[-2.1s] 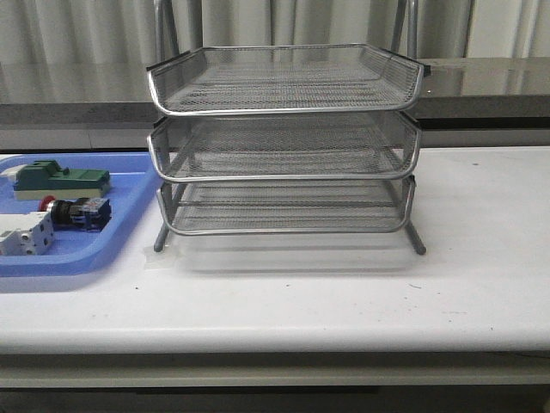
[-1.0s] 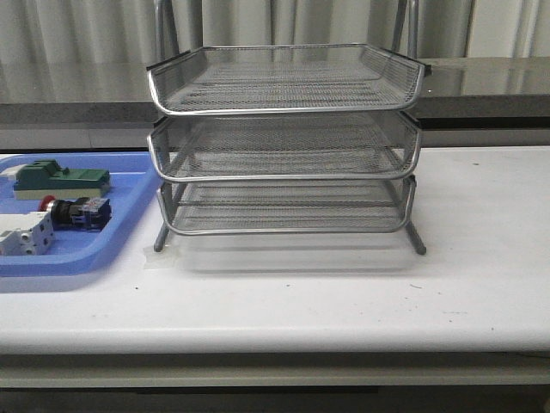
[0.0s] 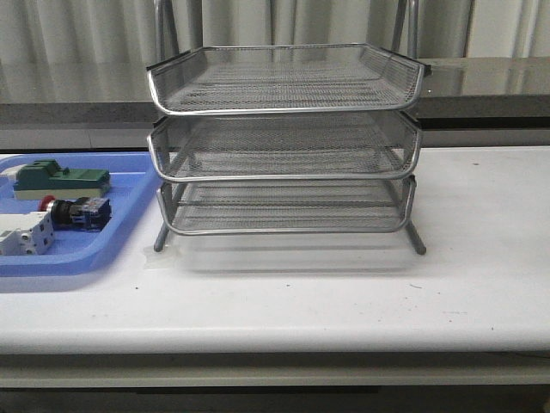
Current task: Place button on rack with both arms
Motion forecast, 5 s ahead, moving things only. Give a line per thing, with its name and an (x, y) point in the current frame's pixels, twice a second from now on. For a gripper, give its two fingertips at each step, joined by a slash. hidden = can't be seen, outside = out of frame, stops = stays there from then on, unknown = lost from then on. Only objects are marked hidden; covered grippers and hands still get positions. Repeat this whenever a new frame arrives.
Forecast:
silver mesh rack tray: (284, 145) (284, 145) (284, 145) (284, 145) (285, 151) (286, 157) (286, 164) (288, 177) (289, 186) stops
robot's right gripper: outside outside (467, 99)/(496, 144) (404, 151)/(429, 190) (388, 148)/(404, 176) (392, 171)/(397, 180) (416, 206)/(422, 215) (446, 247)/(455, 261) (453, 194)/(483, 238) outside outside

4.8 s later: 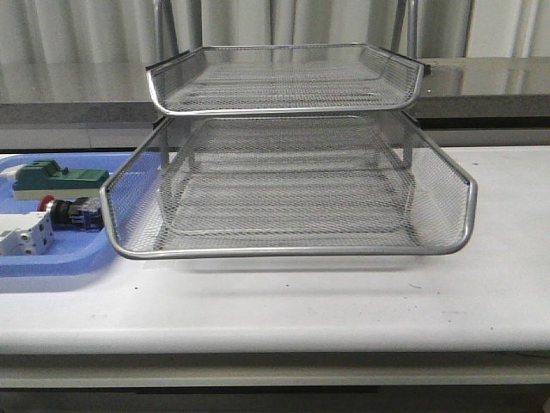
robot's left gripper: outside outside outside outside outside outside outside outside outside outside outside/(28, 94)

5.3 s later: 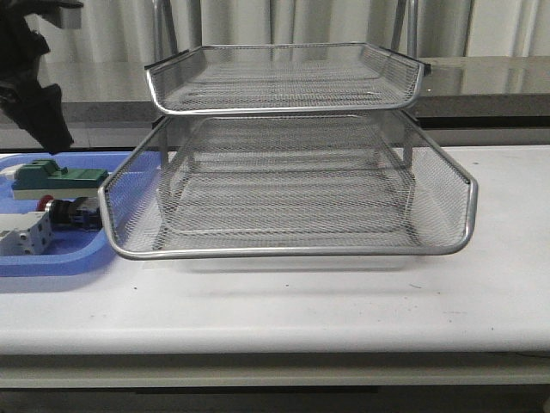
red push button switch: (76, 213) (75, 213) (74, 208) (73, 185) (71, 162) (52, 107) (73, 56) (188, 60) (277, 125) (300, 151) (306, 193)
robot's left gripper: (42, 127)/(60, 149) (73, 190)/(85, 213) (80, 211)/(90, 236) (85, 210)/(91, 225) (86, 162)/(91, 173) (58, 101)/(67, 112) (97, 46)/(103, 58) (232, 43)/(242, 57) (315, 122)/(328, 140) (337, 145)/(355, 170) (334, 144)/(355, 169)

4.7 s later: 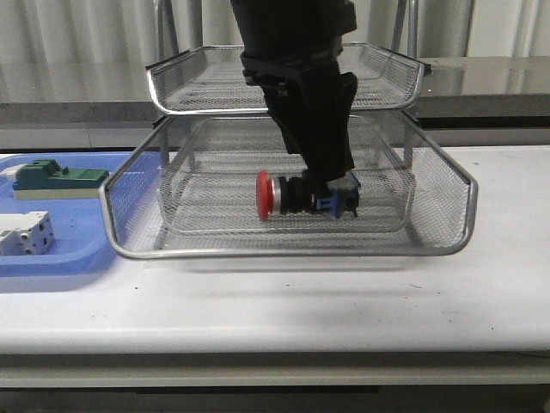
robot's left gripper: (336, 145)/(355, 170) (324, 100)/(349, 121) outside outside outside stops
robot's right gripper: outside outside outside outside outside outside outside outside outside outside (453, 200)/(453, 200)

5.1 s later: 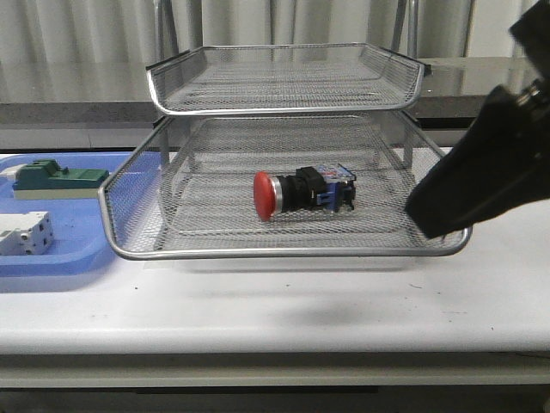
red push button switch: (305, 192) (303, 178) (300, 165) (300, 156) (299, 148) stops
silver mesh rack tray: (289, 186) (288, 175) (286, 164) (286, 156) (285, 150) stops
robot's right gripper: (417, 226)/(417, 226) (311, 295)/(311, 295) (300, 263)/(300, 263) (317, 220)/(317, 220) (337, 199)/(337, 199) (534, 57)/(534, 57) outside outside outside outside outside

